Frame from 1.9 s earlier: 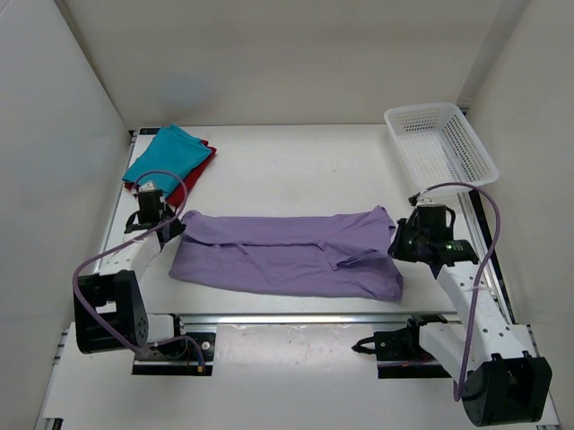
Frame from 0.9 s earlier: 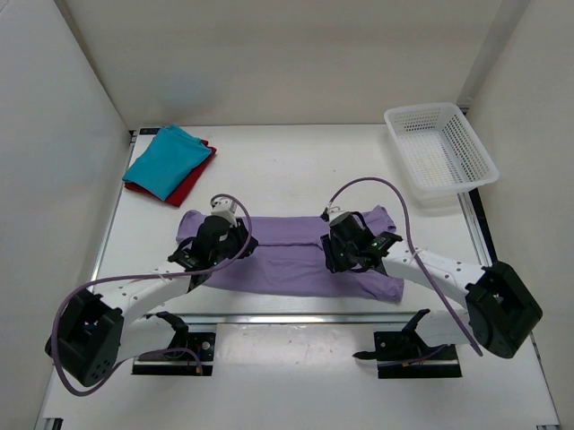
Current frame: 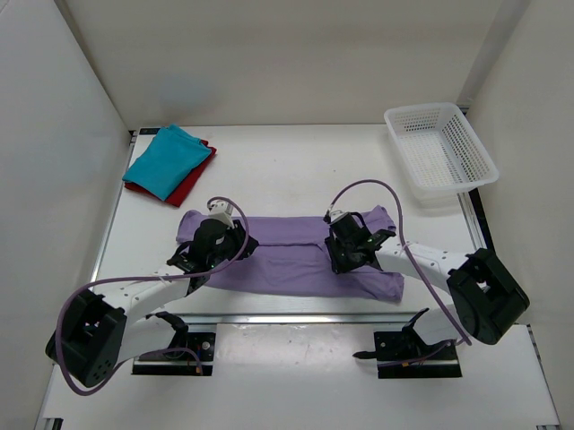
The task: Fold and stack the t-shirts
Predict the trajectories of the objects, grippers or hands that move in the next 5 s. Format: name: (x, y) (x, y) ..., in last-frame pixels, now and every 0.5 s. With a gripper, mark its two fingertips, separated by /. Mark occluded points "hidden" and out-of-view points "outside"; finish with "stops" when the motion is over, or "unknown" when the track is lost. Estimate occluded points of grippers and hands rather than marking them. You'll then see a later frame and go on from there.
purple t-shirt: (291, 254) (291, 254) (291, 254) (291, 254) (291, 254) (291, 253) (288, 244) (285, 235) (276, 209) stops
robot's left gripper: (253, 242)/(257, 242) (253, 241)/(258, 241) (249, 236)/(253, 235) (247, 236)/(252, 235) (246, 226)/(251, 224) (233, 228)/(236, 225) (232, 220)/(236, 217) (239, 218)/(244, 216) (230, 231)/(238, 227) (245, 237)/(247, 237) (251, 234)/(252, 234)
robot's right gripper: (334, 268)/(338, 267) (335, 265)/(337, 265) (321, 262)/(323, 261) (358, 226)/(360, 226) (383, 218)/(389, 222) (390, 224)/(391, 225) (384, 216)/(390, 220) (349, 240)/(351, 241) (304, 156)/(309, 157) (305, 192)/(308, 192) (292, 231)/(298, 232)

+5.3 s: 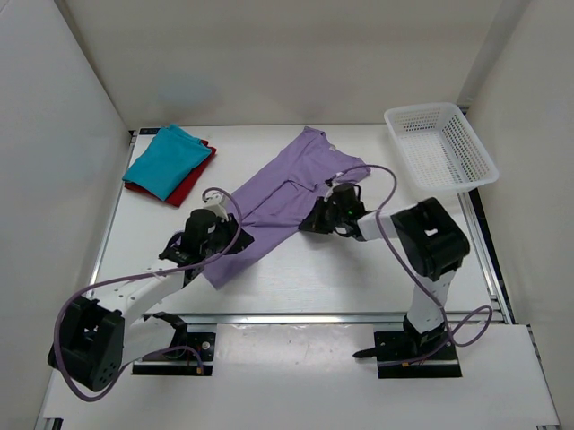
purple t-shirt: (274, 206) (307, 213) (306, 214) (306, 215) (309, 222) (309, 225) (309, 225) (310, 224) (315, 208) (320, 193) (320, 193)
robot's left gripper: (252, 238)/(253, 238) (247, 251)/(250, 251) (212, 260)/(226, 255) (232, 263)/(232, 263) (231, 292)/(252, 287) (233, 287)/(245, 285) (241, 292)/(245, 291) (242, 288)/(242, 288) (280, 193)/(280, 193) (282, 182)/(288, 180) (258, 213)/(268, 208)
robot's right gripper: (301, 226)/(302, 226) (342, 230)/(350, 233) (305, 280)/(314, 280) (306, 281)/(308, 281) (335, 285)/(343, 286) (319, 310)/(327, 310) (311, 320)/(320, 320) (311, 304)/(313, 304) (349, 219)/(350, 220) (350, 198)/(352, 200) (349, 216)/(354, 219)

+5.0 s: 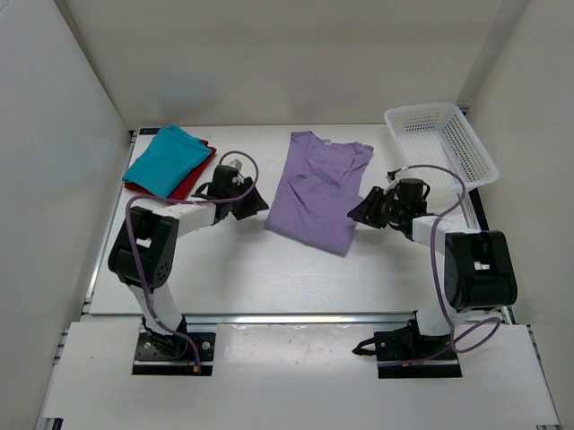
purple t-shirt: (320, 193) (320, 193) (320, 193) (309, 202) (295, 216) stops
robot's left gripper: (257, 211)/(267, 206) (272, 207)/(276, 206) (275, 208)/(279, 207) (269, 220)/(269, 220) (252, 241)/(256, 238) (258, 225)/(262, 223) (257, 227)/(262, 225) stops
robot's right gripper: (349, 213)/(354, 216) (351, 229)/(356, 232) (352, 230)/(357, 233) (349, 230)/(358, 236) (346, 238)/(351, 240) (281, 206)/(284, 205) (262, 205)/(268, 203) (261, 210)/(268, 208) (264, 206)/(266, 205) (260, 209)/(267, 206) (264, 212)/(266, 211)

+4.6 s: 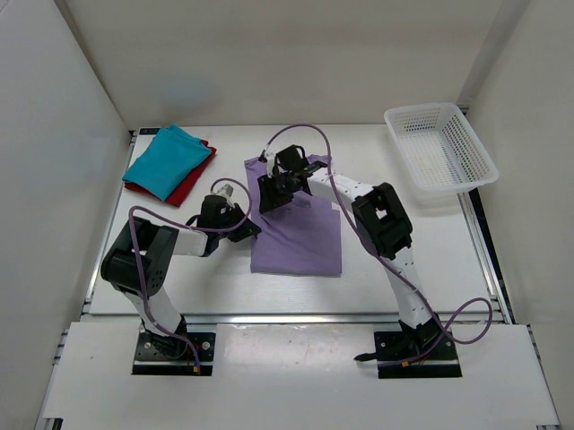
purple t-shirt: (293, 217) (293, 218) (286, 220) (277, 222) (267, 226) (264, 227) (270, 224) (281, 219) (285, 217) (283, 225) (285, 216)
robot's left gripper: (260, 229)/(260, 229) (259, 227)/(259, 227) (252, 231)/(252, 231) (242, 236)/(242, 236) (225, 225)/(226, 225) (220, 238)/(224, 235) (228, 241)/(228, 241) (227, 257)/(247, 250) (237, 264)/(247, 261) (246, 268)/(246, 268) (243, 246)/(243, 246)
robot's right gripper: (261, 211)/(268, 209) (265, 211)/(267, 210) (260, 204)/(262, 204) (253, 195)/(257, 194) (283, 198)/(285, 198) (297, 198)/(305, 199) (316, 191)/(320, 192) (322, 207)/(332, 209) (326, 267)/(337, 269) (324, 273)/(325, 273) (330, 235)/(331, 235)

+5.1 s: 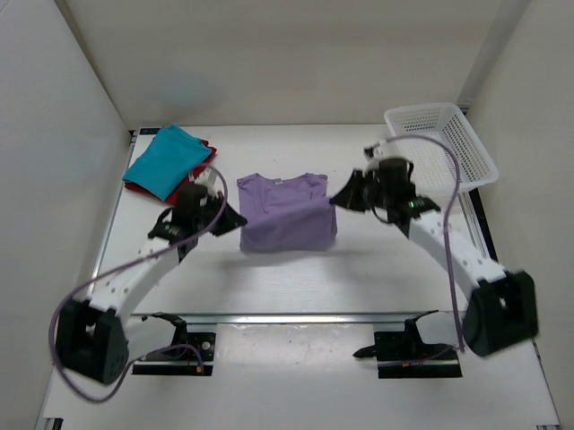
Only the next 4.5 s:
purple t-shirt: (286, 213) (281, 202) (276, 193) (277, 192) (279, 191) (279, 191) (282, 183) (225, 134) (174, 140) (147, 158)
robot's left gripper: (245, 221)/(245, 221) (224, 189)/(232, 182) (233, 184)/(250, 171) (230, 185)/(234, 181) (227, 186)/(237, 176) (230, 206)/(245, 195) (267, 193)/(267, 193) (250, 126)/(250, 126) (145, 202)/(151, 179) (174, 197)/(189, 179)
robot's right gripper: (330, 202)/(331, 202) (312, 145)/(320, 148) (297, 154)/(298, 154) (303, 175)/(305, 176) (302, 162)/(310, 164) (297, 116)/(316, 111) (332, 198)/(352, 200) (341, 233)/(358, 236) (328, 240)/(343, 240) (320, 254)/(338, 250)

